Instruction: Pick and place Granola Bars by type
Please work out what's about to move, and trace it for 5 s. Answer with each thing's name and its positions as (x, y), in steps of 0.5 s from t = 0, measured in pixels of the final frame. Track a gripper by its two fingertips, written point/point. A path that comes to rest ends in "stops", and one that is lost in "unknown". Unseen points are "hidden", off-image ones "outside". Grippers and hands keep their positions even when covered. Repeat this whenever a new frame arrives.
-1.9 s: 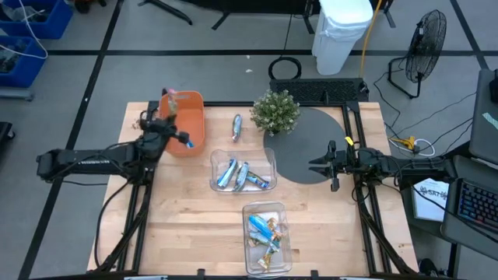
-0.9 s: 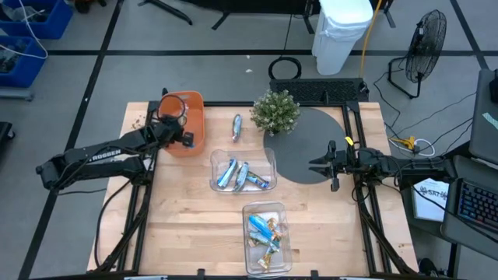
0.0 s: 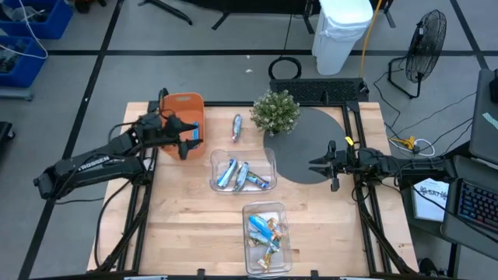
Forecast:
blue and silver granola bar: (237, 128) (237, 128) (237, 128) hidden hidden hidden hidden hidden (233, 107) (225, 116) (211, 125)
robot's left gripper: (198, 127)/(203, 140) (213, 125)/(216, 136) (231, 120)/(239, 130) (233, 131)/(242, 141) (234, 129)/(244, 139) (229, 130)/(239, 139) (233, 134)/(236, 137) (233, 130)/(234, 130) (230, 118)/(231, 119) (222, 131)/(222, 132) (198, 141)/(198, 141)

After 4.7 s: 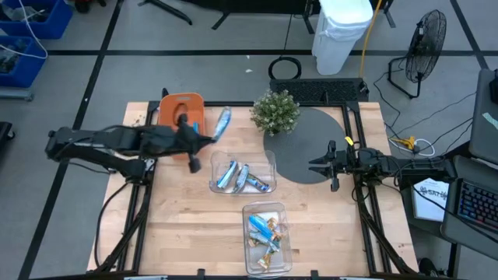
blue and silver granola bar: (223, 124) (203, 126) (184, 128) (170, 121) (170, 122) (178, 129) (186, 136) (190, 138) stops
robot's left gripper: (215, 138)/(215, 138) (191, 141)/(191, 141) (184, 142)/(184, 142) (174, 133)/(174, 133) (175, 133)/(175, 133) (177, 135)/(177, 135) (178, 137)/(181, 138) (179, 135)/(181, 137) (194, 152)/(195, 156) (194, 163)/(194, 168) (195, 165)/(194, 170)

